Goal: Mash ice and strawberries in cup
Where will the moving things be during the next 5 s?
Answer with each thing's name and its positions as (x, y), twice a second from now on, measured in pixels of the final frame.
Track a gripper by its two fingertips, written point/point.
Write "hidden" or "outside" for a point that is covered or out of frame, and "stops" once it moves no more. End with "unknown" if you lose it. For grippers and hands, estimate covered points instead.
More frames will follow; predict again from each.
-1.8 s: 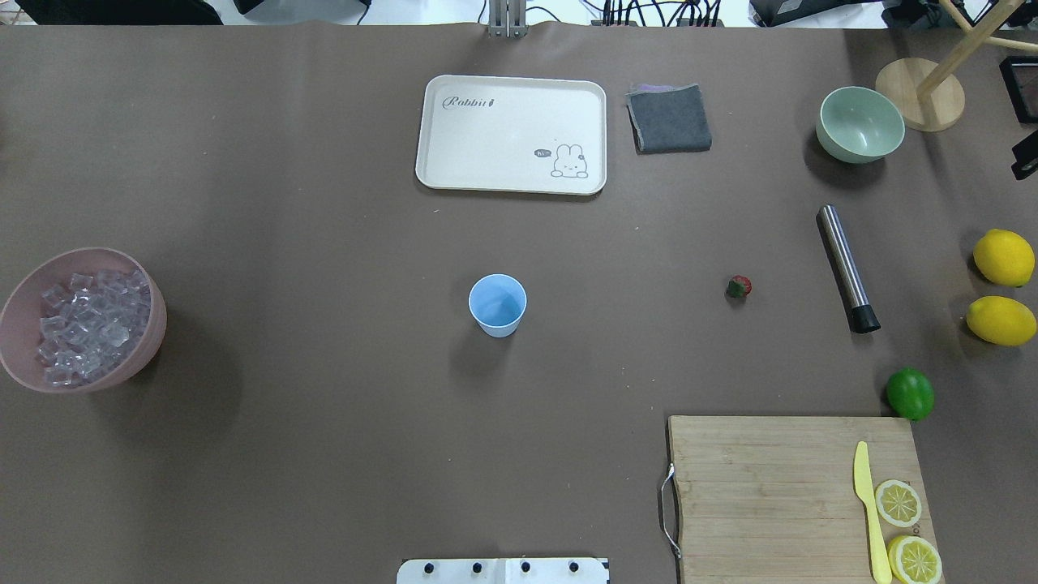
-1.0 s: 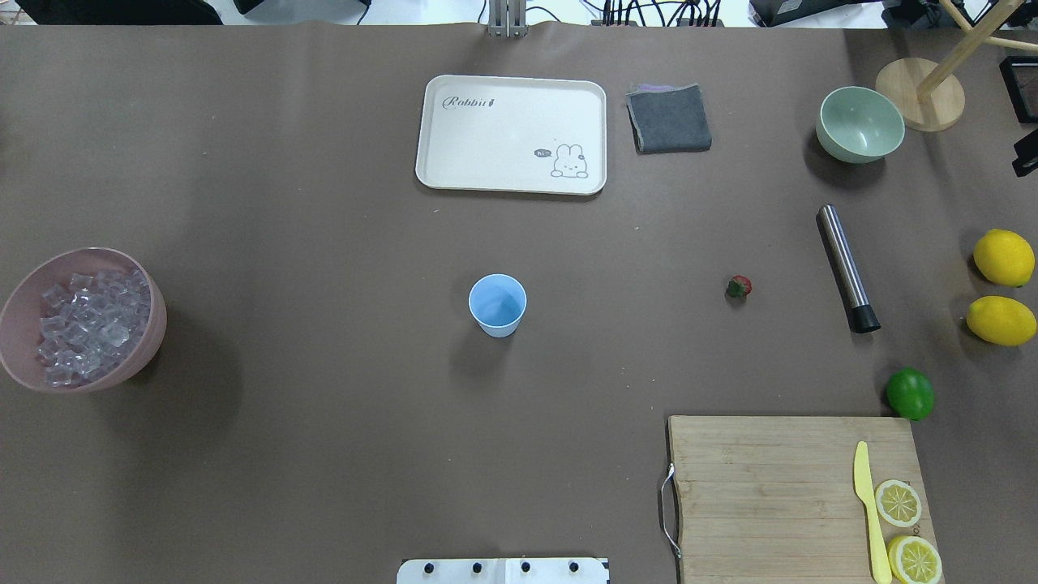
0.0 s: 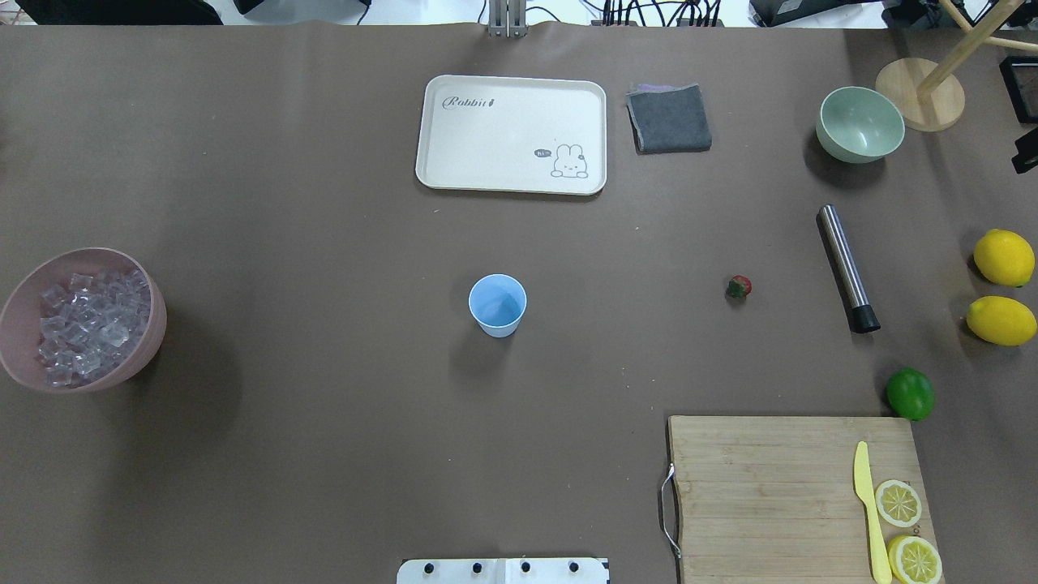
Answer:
clear ice cube: (114, 320) (114, 320) (114, 320) (114, 320) (114, 320) (114, 320) (114, 320) (114, 320) (114, 320) (113, 318) (120, 288)
robot's left gripper: outside outside outside outside/(34, 169) (77, 224)/(115, 251) (65, 261)/(90, 303) (91, 270)/(111, 318) (102, 273)/(117, 325) (108, 283)/(121, 334) (108, 303)/(116, 330) (108, 293)/(116, 320)
robot's right gripper: (1020, 166)/outside (1020, 165)/outside (1021, 167)/outside (1012, 165)/outside (998, 168)/outside (997, 169)/outside (999, 172)/outside (996, 171)/outside (987, 172)/outside stops

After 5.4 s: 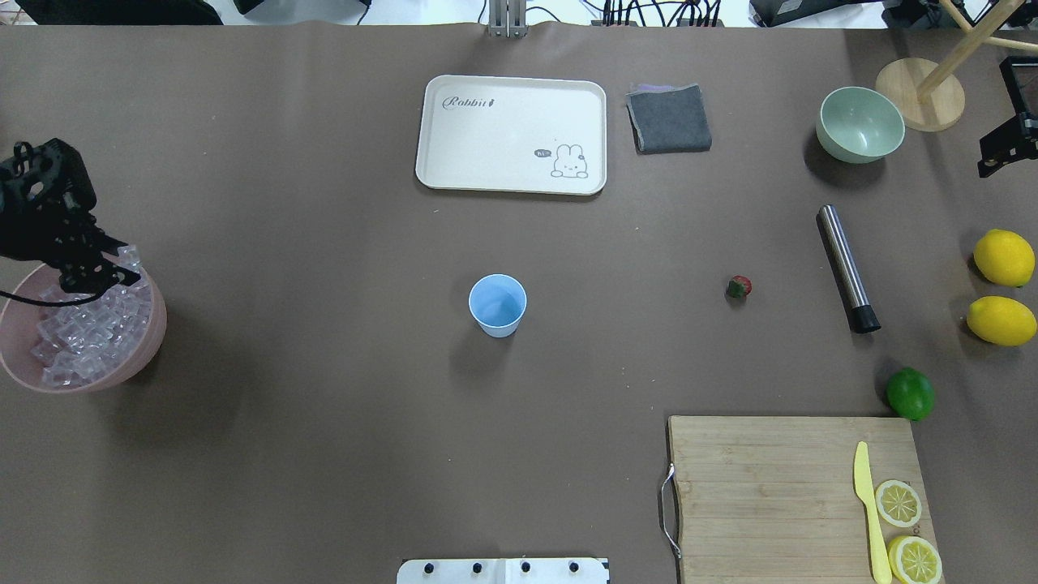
clear ice cube: (128, 258) (199, 199) (308, 200) (399, 229) (452, 258) (489, 283) (498, 303) (490, 311) stops
robot's left gripper: (123, 254)/(133, 280) (210, 186)/(225, 209) (315, 196)/(333, 215) (402, 232)/(424, 251) (462, 270)/(486, 289) (488, 281)/(512, 299) (487, 277)/(524, 306) (439, 235)/(481, 272) (311, 180)/(343, 219) (174, 176)/(200, 217) (82, 203)/(105, 250)
robot's right gripper: (984, 171)/outside (977, 171)/outside (972, 173)/outside (966, 168)/outside (963, 165)/outside (964, 165)/outside (964, 165)/outside (963, 165)/outside (960, 167)/(1036, 167) (948, 175)/(1023, 174) (931, 174)/(1007, 170)

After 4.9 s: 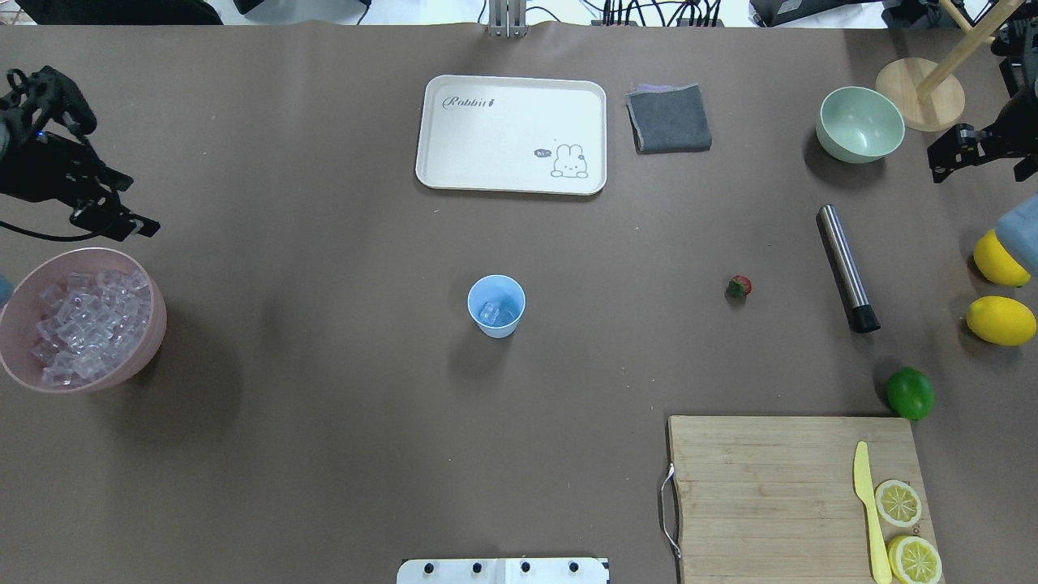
clear ice cube: (94, 346) (94, 346) (94, 346) (94, 346) (94, 346) (94, 346) (94, 346) (94, 346) (89, 333) (80, 311) (132, 243)
robot's left gripper: (88, 200)/(111, 246) (76, 223)/(90, 277) (94, 259)/(98, 316) (105, 296)/(104, 353) (99, 309)/(98, 366) (93, 314)/(92, 371) (94, 315)/(92, 372) (98, 327)/(97, 365) (99, 334)/(99, 354) (85, 307)/(85, 326) (139, 240)/(142, 257)

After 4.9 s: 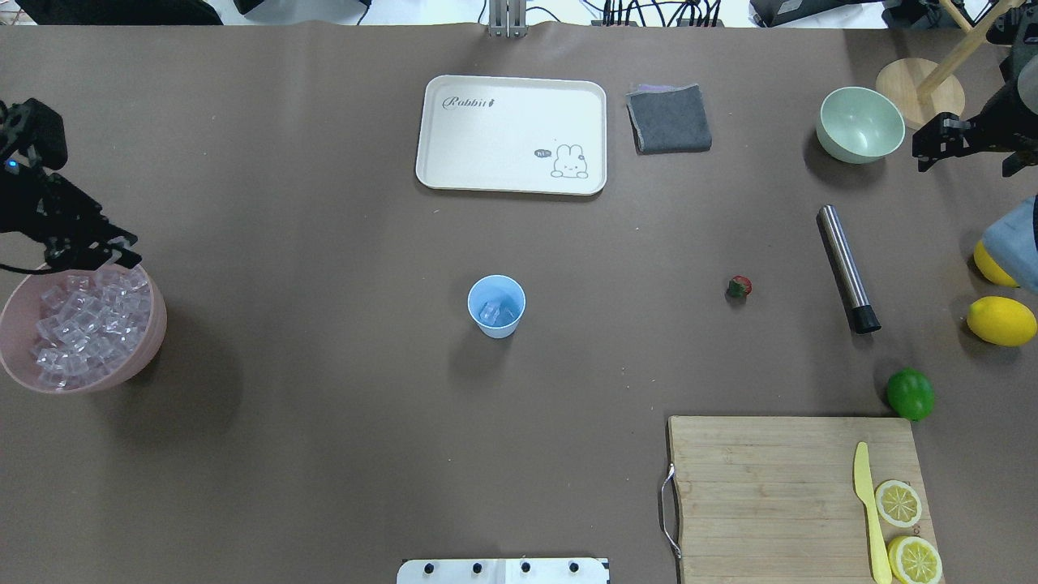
clear ice cube: (123, 250) (201, 188) (298, 198) (396, 215) (454, 243) (495, 274) (502, 289) (499, 300) (495, 310) stops
robot's left gripper: (129, 248)/(132, 266) (209, 184)/(216, 198) (287, 176)/(297, 188) (397, 210)/(411, 220) (473, 250)/(488, 261) (497, 266)/(513, 278) (498, 272)/(513, 284) (492, 278)/(509, 292) (463, 269)/(505, 304) (388, 223)/(429, 256) (245, 130)/(285, 159)
robot's right gripper: (925, 165)/(1003, 169) (909, 169)/(985, 172) (902, 169)/(977, 172) (900, 170)/(975, 172) (899, 171)/(975, 173) (902, 172)/(978, 175) (902, 173)/(978, 175) (901, 172)/(977, 174) (899, 170)/(975, 172) (892, 168)/(967, 170) (873, 171)/(947, 171)

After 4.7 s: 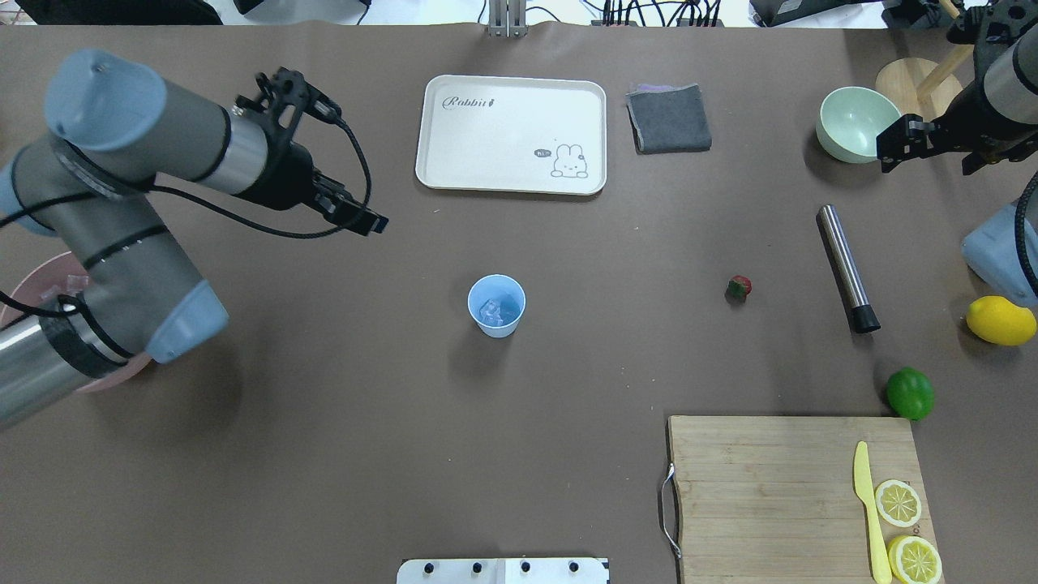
robot's left gripper: (345, 193)/(386, 225) (185, 106)/(223, 136) (27, 59)/(63, 98) outside outside outside outside stops
robot's right gripper: (887, 167)/(962, 168) (857, 175)/(930, 174) (798, 192)/(868, 188) (737, 221)/(805, 222) (717, 256)/(783, 264) (709, 268)/(772, 283) (716, 268)/(775, 285) (722, 272)/(773, 291) (720, 281)/(764, 300) (732, 283)/(751, 291) (723, 246)/(743, 254)

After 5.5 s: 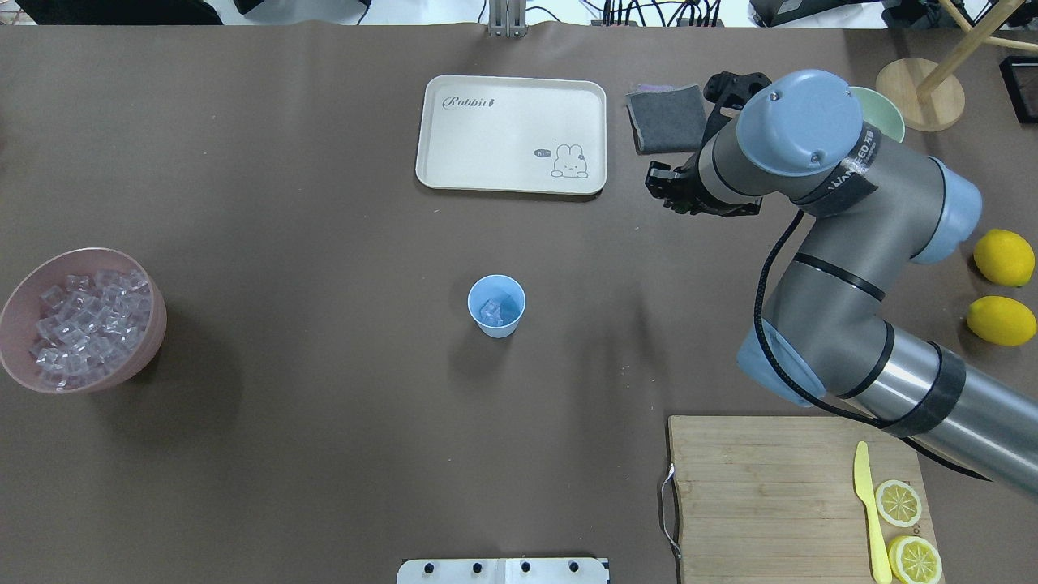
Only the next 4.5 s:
red strawberry: hidden hidden hidden (534, 284) (516, 285) (496, 288) (490, 290) hidden hidden (509, 305)
robot's right gripper: (669, 201)/(691, 207) (599, 203)/(621, 206) (542, 270)/(564, 268) (523, 293)/(545, 288) (509, 292)/(530, 285) (487, 295)/(509, 288) (479, 295)/(505, 286) (466, 286)/(526, 266) (528, 246)/(590, 234) (667, 215)/(728, 214)

